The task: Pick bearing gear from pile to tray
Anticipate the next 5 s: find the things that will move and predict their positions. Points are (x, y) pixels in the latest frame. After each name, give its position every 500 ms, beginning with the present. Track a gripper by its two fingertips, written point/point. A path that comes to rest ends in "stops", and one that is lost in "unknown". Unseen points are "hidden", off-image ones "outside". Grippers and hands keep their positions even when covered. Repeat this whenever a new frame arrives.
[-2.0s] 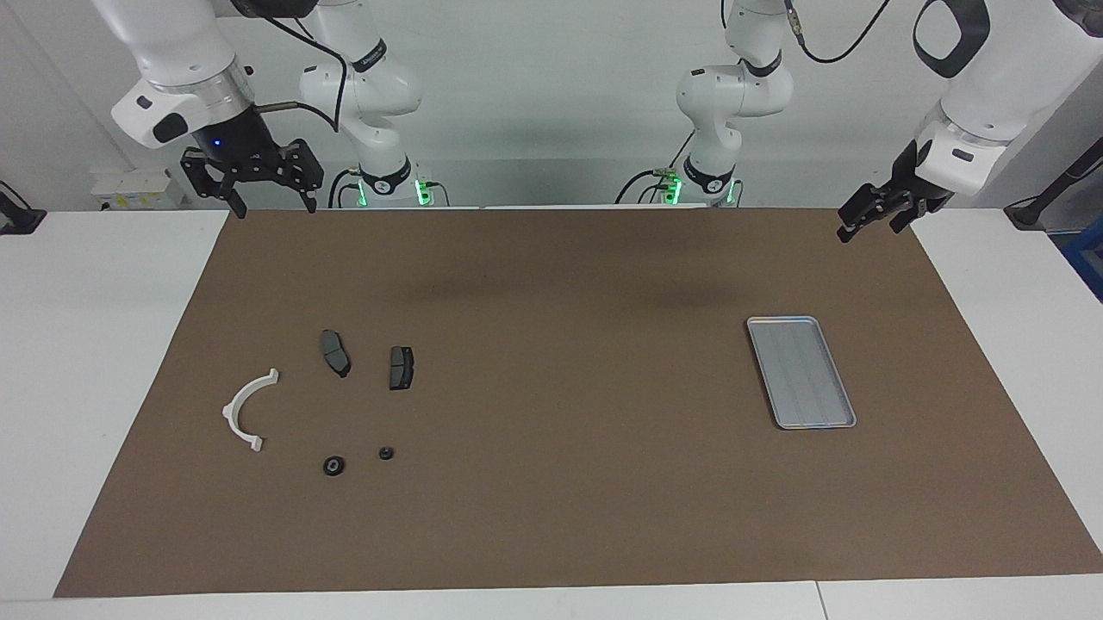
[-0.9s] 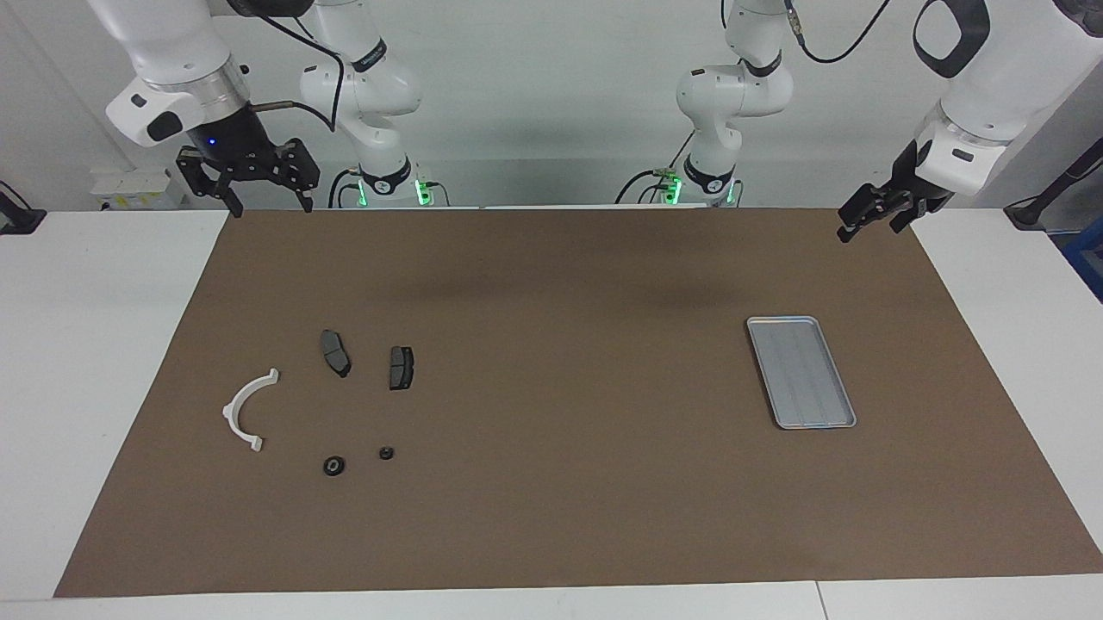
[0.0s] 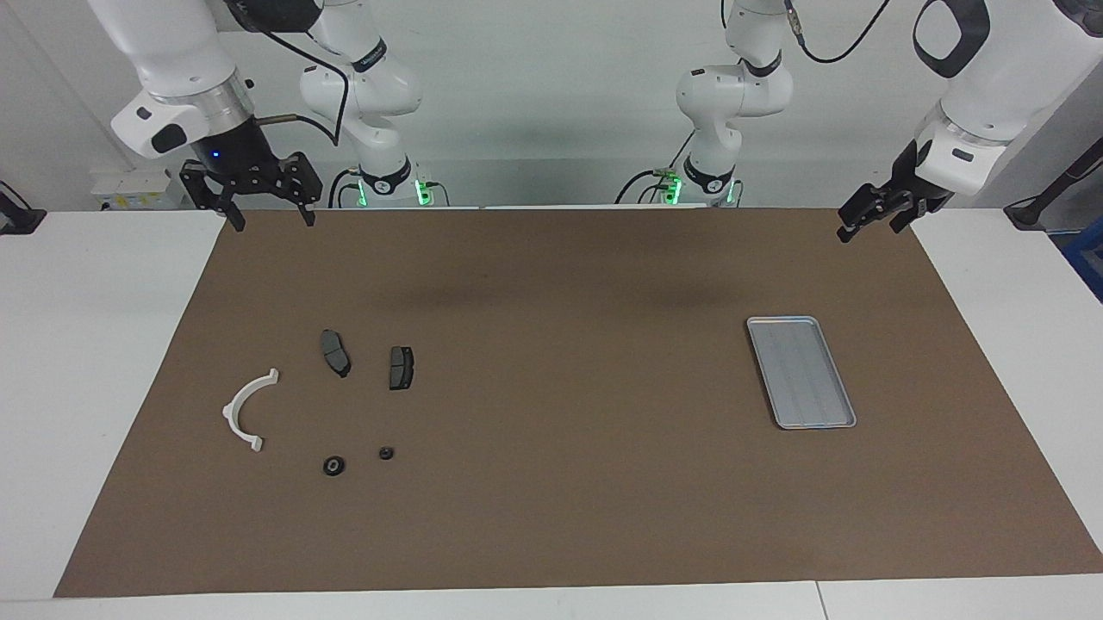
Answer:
small black bearing gear: (386, 453) (386, 453) (386, 453) (386, 453) (386, 453) (386, 453) (386, 453) (385, 453) (380, 451) (375, 437) (409, 388)
robot's right gripper: (244, 228)/(309, 224) (291, 320)/(348, 317) (336, 382)/(389, 385) (349, 430)/(400, 434) (358, 448)/(409, 452) (359, 453)/(402, 457) (362, 451)/(400, 456) (366, 453)/(386, 455) (368, 453)/(381, 455) (359, 424)/(373, 426) (425, 320)/(440, 322)

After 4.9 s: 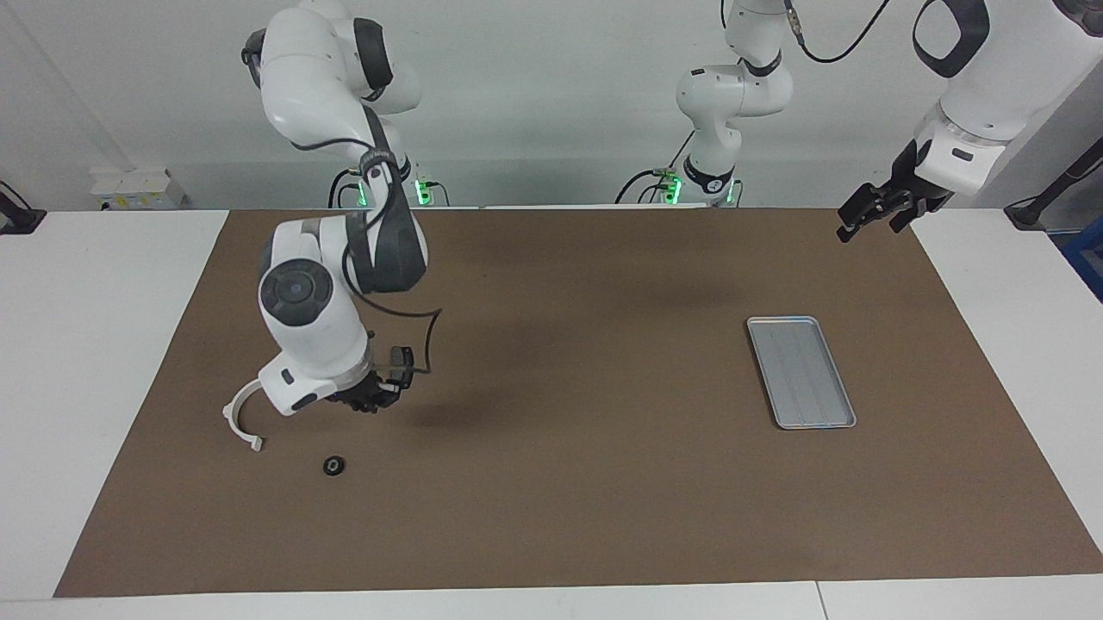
small black bearing gear: (370, 408) (553, 310) (608, 333) (615, 361) stops
robot's left gripper: (846, 237)/(895, 228) (846, 237)/(895, 228) (846, 237)/(895, 228) (846, 237)/(895, 228) (846, 237)/(895, 228) (846, 237)/(895, 228) (846, 237)/(895, 228) (843, 236)/(893, 228) (748, 268)/(799, 262) (646, 330)/(691, 322) (589, 356)/(630, 343)
robot's right gripper: (400, 337)/(415, 339) (549, 298)/(562, 303) (601, 334)/(612, 340) (607, 365)/(618, 370) (599, 363)/(617, 372) (505, 360)/(556, 378) (298, 398)/(361, 396) (262, 430)/(320, 428) (290, 454)/(344, 454) (308, 464)/(360, 464) (312, 464)/(363, 464)

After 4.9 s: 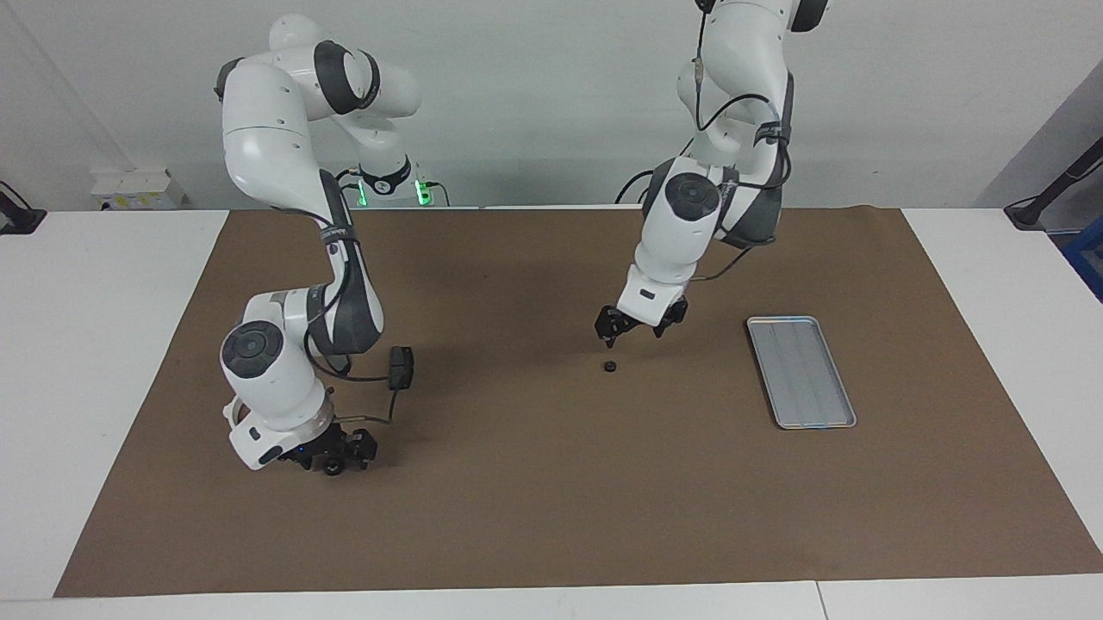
small black bearing gear: (608, 365) (608, 365) (608, 365) (608, 365) (608, 365) (608, 365) (606, 365) (674, 358) (757, 348) (782, 339) (783, 338)
large black bearing gear: (333, 465) (333, 465) (333, 465) (333, 465) (332, 464) (321, 447) (304, 394) (322, 381) (483, 340) (583, 333) (603, 350)
robot's left gripper: (590, 352)/(632, 340) (593, 364)/(622, 354) (595, 367)/(620, 358) (598, 371)/(620, 362) (599, 371)/(619, 363) (598, 370)/(618, 363) (607, 366)/(618, 361) (703, 355)/(714, 351) (779, 344)/(790, 343) (782, 337)/(793, 337) (778, 335)/(788, 335)
robot's right gripper: (313, 464)/(364, 464) (310, 465)/(361, 465) (316, 468)/(348, 468) (321, 469)/(341, 469) (320, 467)/(340, 467) (303, 425)/(325, 426) (293, 396)/(315, 396) (328, 375)/(350, 376) (482, 331)/(501, 338) (576, 327)/(593, 335) (599, 355)/(614, 362)

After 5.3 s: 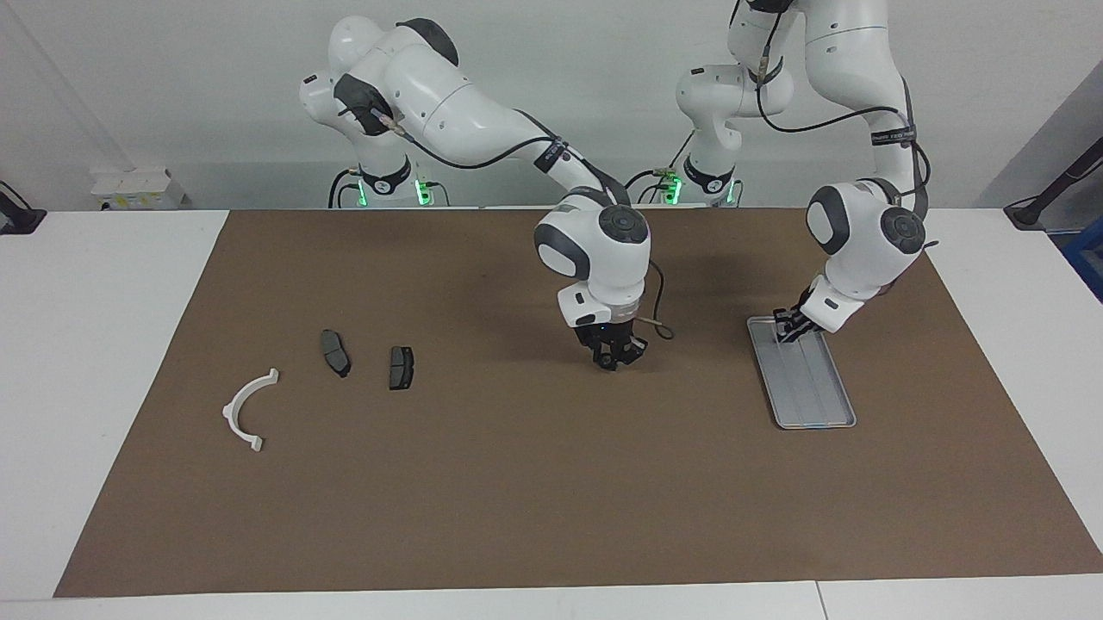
large black bearing gear: (607, 362) (601, 363) (601, 363) (601, 363) (601, 363) (601, 363) (601, 363) (603, 363) (672, 363) (812, 365) (809, 372)
robot's left gripper: (781, 336)/(791, 335) (773, 335)/(802, 333) (766, 343)/(806, 334) (650, 354)/(689, 338) (587, 370)/(624, 352) (587, 366)/(619, 353) (590, 368)/(618, 356) (598, 367)/(611, 360) (674, 367)/(688, 360) (809, 368)/(824, 362) (795, 378)/(810, 372)
robot's right gripper: (597, 361)/(613, 368) (594, 362)/(611, 370) (553, 372)/(596, 393) (462, 400)/(514, 413) (369, 419)/(426, 419) (335, 410)/(396, 405) (282, 385)/(345, 375) (250, 303)/(317, 298) (244, 237)/(311, 233) (248, 239)/(313, 235) (250, 247)/(313, 243)

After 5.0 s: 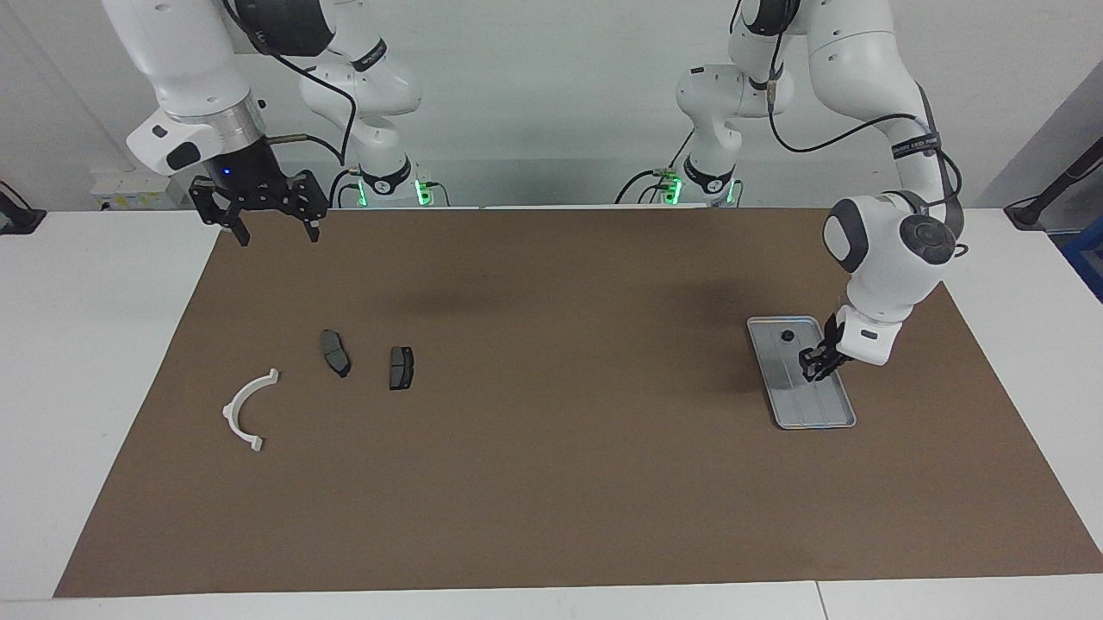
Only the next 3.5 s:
robot's left gripper: (796, 378)/(810, 372) (793, 375)/(807, 370) (792, 370)/(830, 355) (838, 292)/(881, 277) (846, 258)/(891, 244) (849, 252)/(895, 239) (851, 249)/(897, 237) (850, 240)/(898, 229)

